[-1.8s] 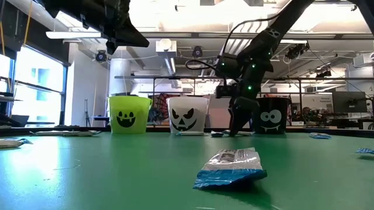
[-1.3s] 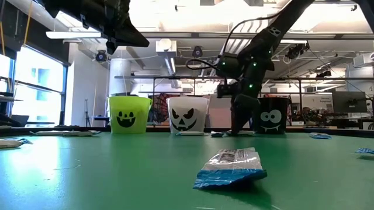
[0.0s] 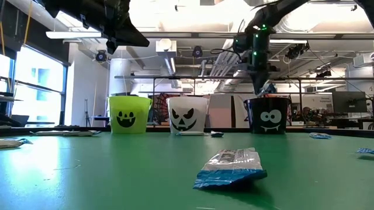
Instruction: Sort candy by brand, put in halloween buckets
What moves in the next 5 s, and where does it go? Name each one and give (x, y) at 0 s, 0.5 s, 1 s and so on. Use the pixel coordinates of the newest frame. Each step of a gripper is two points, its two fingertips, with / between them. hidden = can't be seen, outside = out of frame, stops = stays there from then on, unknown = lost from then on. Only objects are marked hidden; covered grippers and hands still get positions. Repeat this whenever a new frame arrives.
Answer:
robot's left gripper: (149, 44)/(149, 44) (149, 44)/(149, 44) (149, 44)/(149, 44) (149, 44)/(149, 44) (148, 41)/(148, 41) (132, 44)/(132, 44) (117, 54)/(117, 54) (137, 73)/(137, 73) stops
robot's right gripper: (257, 92)/(257, 92) (267, 106)/(267, 106) (264, 108)/(264, 108) (261, 110)/(268, 110) (259, 104)/(263, 104) (234, 67)/(234, 68) (222, 58)/(222, 58) (258, 57)/(258, 57) (336, 75)/(337, 77) (368, 118)/(373, 126) (372, 162)/outside

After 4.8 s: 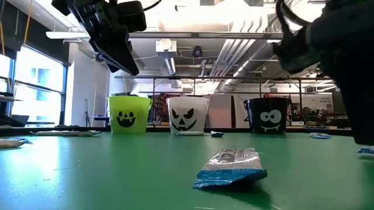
white and blue candy bar: (367, 152) (368, 152) (369, 152) (342, 131) (297, 96) (266, 76) (261, 85) (262, 96) hidden hidden hidden
robot's left gripper: (137, 73)/(137, 73) (136, 74)/(136, 74) (136, 74)/(136, 74) (136, 74)/(136, 74) (139, 62)/(139, 62) (146, 60)/(146, 60) (148, 65)/(148, 65) (148, 68)/(148, 68) (145, 70)/(145, 70) (141, 72)/(141, 72) (123, 72)/(123, 72)
robot's right gripper: (364, 146)/(373, 146) outside (362, 166)/(362, 166) (319, 141)/(319, 141) (265, 83)/(265, 83) (251, 67)/(251, 67) (256, 78)/(256, 78) (258, 97)/(258, 97) (261, 112)/(261, 112) (263, 113)/(266, 113) (253, 91)/(256, 92)

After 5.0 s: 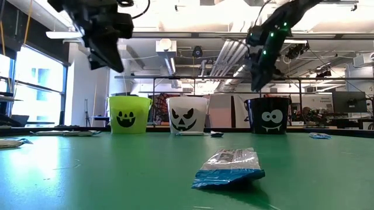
white and blue candy bar: (11, 143) (11, 143) (11, 143) (11, 143) (10, 143) (6, 140) (16, 123) (10, 135) (6, 145) stops
robot's left gripper: (123, 72)/(123, 72) (65, 72)/(65, 72) (26, 107)/(39, 101) (11, 142)/(31, 144) (10, 153)/(21, 156) (25, 148)/(25, 148) (52, 115)/(52, 115) (32, 104)/(31, 97) outside outside/(10, 157) outside/(26, 157)
robot's right gripper: (253, 91)/(256, 92) (236, 70)/(236, 70) (229, 65)/(229, 65) (228, 65)/(228, 65) (227, 64)/(227, 64) (227, 64)/(227, 64) (227, 64)/(227, 64) (225, 62)/(225, 62) stops

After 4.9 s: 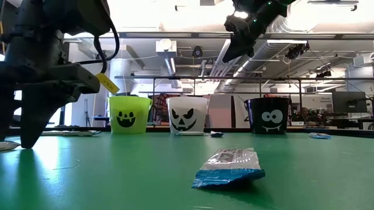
white and blue candy bar: (6, 145) (3, 144) (22, 136) (56, 121) (89, 107) (89, 121) (89, 135) (88, 140) (86, 139) (121, 131) (137, 126)
robot's left gripper: outside/(25, 157) (1, 159)/(18, 159) (17, 158)/(17, 158) (71, 111)/(71, 111) (92, 79)/(92, 79) (84, 80)/(84, 80) (79, 117)/(79, 110) (81, 140)/(82, 134) (89, 142)/(89, 138) (100, 138)/(100, 138) (111, 127)/(111, 127)
robot's right gripper: (224, 61)/(224, 61) (223, 61)/(223, 61) (223, 61)/(223, 61) (222, 59)/(222, 59) (197, 24)/(197, 24) (157, 44)/(161, 57) (155, 40)/(162, 55) (154, 38)/(160, 53) (154, 38)/(160, 53) (157, 43)/(162, 54) (150, 84)/(161, 94)

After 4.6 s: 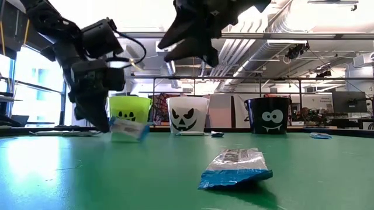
white and blue candy bar: (129, 130) (139, 125) (148, 121) (152, 120) (155, 117) (172, 106) (238, 81) hidden hidden hidden hidden
robot's left gripper: (106, 132)/(106, 132) (112, 127)/(112, 127) (127, 119)/(127, 119) (132, 114)/(132, 114) (136, 111)/(136, 111) (145, 90)/(146, 88) (144, 80)/(146, 76) (135, 92)/(137, 89) (129, 98)/(131, 96) (105, 100)/(106, 99) (99, 120)/(97, 120)
robot's right gripper: (160, 48)/(165, 59) (151, 85)/(161, 94) (152, 108)/(157, 114) (147, 113)/(150, 117) (150, 116)/(150, 117) (161, 103)/(162, 104) (236, 74)/(236, 74) (261, 100)/(261, 100) (264, 117)/(266, 117) (255, 89)/(263, 89) (246, 51)/(252, 54)

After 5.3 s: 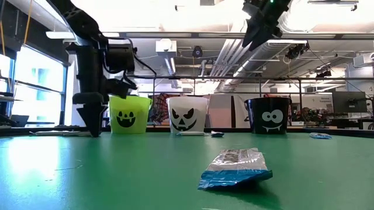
white and blue candy bar: (81, 134) (81, 133) (86, 126) (117, 91) (156, 42) (167, 16) (172, 10) (175, 8) (190, 15) (246, 55) (262, 79)
robot's left gripper: (99, 134)/(97, 137) (99, 138)/(97, 140) (103, 130)/(103, 130) (133, 86)/(133, 86) (165, 30)/(165, 30) (168, 4)/(168, 4) outside outside outside (172, 13)/(174, 2) (172, 20)/(174, 10)
robot's right gripper: (244, 47)/(250, 51) (243, 47)/(249, 50) (242, 44)/(247, 49) (220, 16)/(224, 26) (181, 10)/(193, 22) (170, 1)/(184, 13) (169, 1)/(180, 10) (173, 4)/(174, 5) (181, 5)/(181, 5) (247, 56)/(248, 56) (263, 94)/(264, 94)

